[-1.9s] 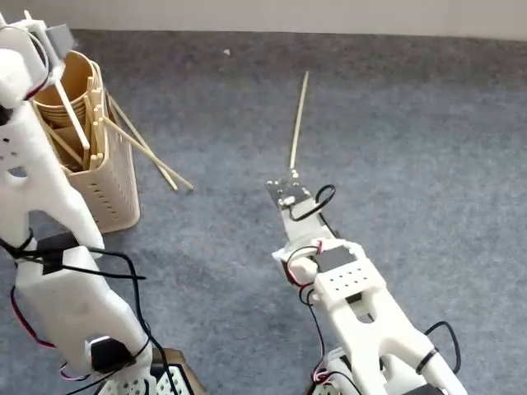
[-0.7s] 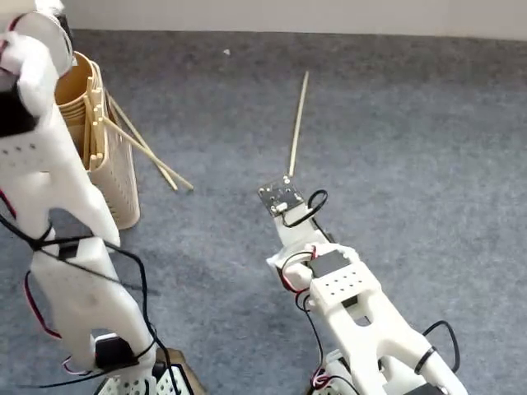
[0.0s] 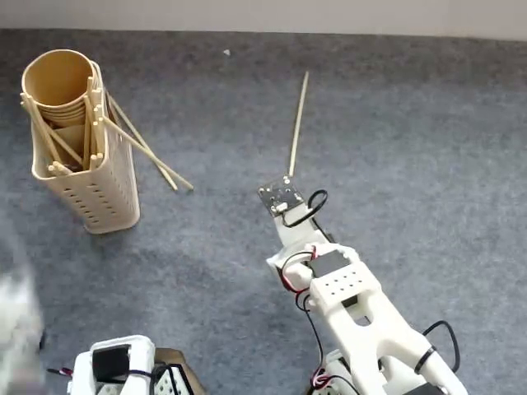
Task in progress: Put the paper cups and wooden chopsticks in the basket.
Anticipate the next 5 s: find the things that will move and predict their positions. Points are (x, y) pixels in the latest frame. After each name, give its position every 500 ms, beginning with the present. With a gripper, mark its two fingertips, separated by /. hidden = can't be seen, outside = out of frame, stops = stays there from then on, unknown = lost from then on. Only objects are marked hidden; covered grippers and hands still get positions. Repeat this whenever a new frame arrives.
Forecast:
wooden chopstick: hidden (21, 33) (61, 97) (74, 113) (84, 126) (83, 125) (89, 147) (109, 242) (105, 262) stops
left gripper: outside (30, 72)/(40, 71) (56, 96)/(66, 95) (67, 88)/(78, 87) (76, 83)/(87, 81) (76, 87)/(86, 86) (72, 92)/(87, 89) (51, 95)/(80, 88) (24, 97)/(39, 95) (61, 177)/(77, 181) (98, 257)/(116, 266)

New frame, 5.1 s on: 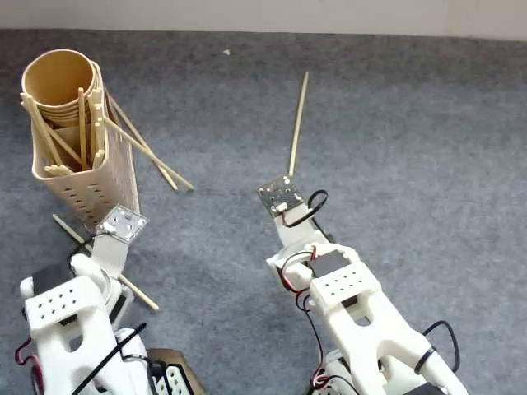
wooden chopstick: (105, 262) (105, 262) (105, 262) (105, 262) (104, 265) (105, 276) (29, 236) hidden (43, 63) (52, 77) (89, 130)
left gripper: (105, 273)/(124, 283) (89, 274)/(109, 281) (72, 276)/(94, 278) (51, 259)/(84, 262) (80, 271)/(106, 267) (102, 277)/(111, 273) (28, 243)/(36, 237) (0, 92)/(7, 89) (31, 82)/(40, 78) (39, 85)/(59, 78) (10, 84)/(69, 63)

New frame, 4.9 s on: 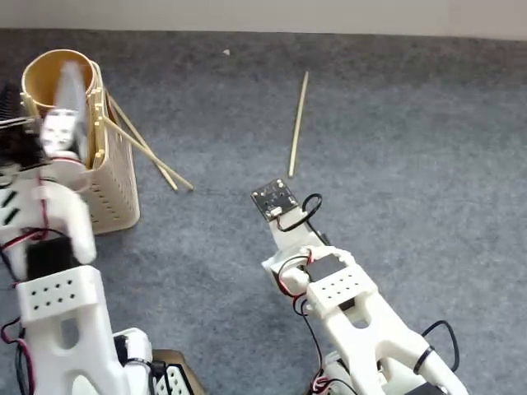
wooden chopstick: (89, 128) (89, 138) (89, 138) (89, 138) (89, 138) (89, 138) (89, 138) (89, 138) (89, 138) hidden hidden
wooden chopstick: (299, 124) (299, 124) (299, 124) (282, 125) (264, 125) (245, 79) (278, 87) (230, 77) (128, 55) (55, 52) (62, 72)
right gripper: (282, 252)/(289, 249) (306, 219)/(314, 216) (270, 165)/(285, 160) (272, 163)/(283, 159) (273, 161)/(281, 159) (256, 134)/(264, 131) (289, 153)/(299, 149) (238, 134)/(249, 129) (132, 88)/(142, 83) (55, 70)/(66, 64) (45, 80)/(75, 66)

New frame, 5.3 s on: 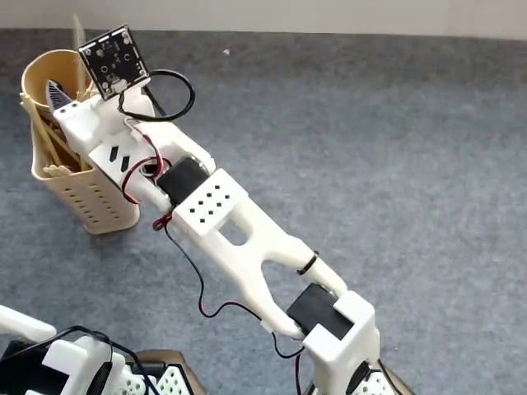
wooden chopstick: (81, 81) (80, 104) (80, 127) (79, 150) (82, 148) (82, 148) (82, 148) (82, 148) (81, 147) (79, 142) (78, 138)
wooden chopstick: hidden hidden hidden (137, 159) (138, 160) (136, 140) (123, 126) (71, 141) (31, 150) (37, 133) (38, 129)
wooden chopstick: hidden hidden hidden (141, 141) (152, 142) stops
right gripper: (48, 81)/(97, 59) (85, 111)/(125, 92) (122, 141)/(152, 124) (160, 171)/(179, 156) (166, 197)/(175, 190) (157, 184)/(166, 178) (137, 171)/(146, 165) (71, 160)/(79, 154) (21, 148)/(32, 138) (36, 132)/(59, 109) (126, 96)/(135, 88)

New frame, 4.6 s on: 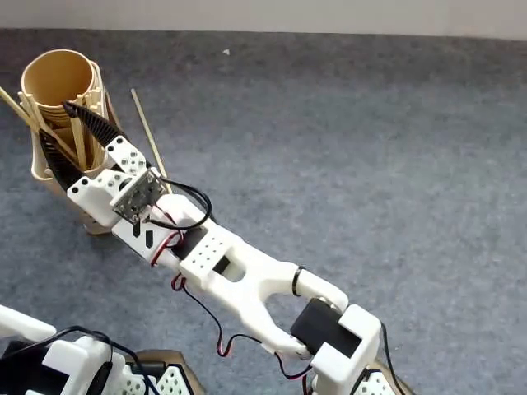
wooden chopstick: (152, 142) (152, 142) (152, 142) hidden hidden hidden hidden (162, 138) (164, 106) (169, 60) (182, 55)
right gripper: (40, 129)/(64, 103) (147, 88)/(153, 84) (161, 153)/(171, 145) (156, 160)/(172, 150) (152, 166)/(173, 156) (154, 169)/(174, 160) (162, 170)/(177, 162) (170, 170)/(179, 165) (171, 137)/(180, 133) (171, 90)/(181, 86) (186, 96)/(197, 91)

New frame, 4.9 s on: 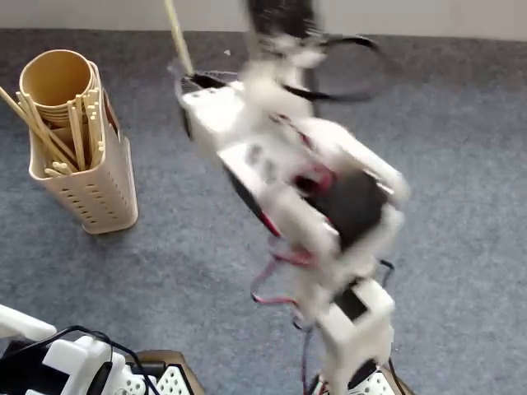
wooden chopstick: (181, 48) (187, 83) (115, 64) (48, 59) (44, 63) (84, 90) (104, 101) (94, 132) stops
left gripper: outside outside outside outside outside outside outside outside (19, 258)/(27, 256) (84, 266)/(92, 265) (92, 269)/(99, 269)
right gripper: (181, 80)/(193, 75) (204, 159)/(215, 154) (125, 121)/(135, 116) (56, 99)/(66, 92) (49, 89)/(60, 83) (57, 86)/(101, 62) (121, 41)/(137, 30) (157, 69)/(166, 62) (310, 196)/(319, 191) (331, 258)/(338, 254) (343, 266)/(350, 263)

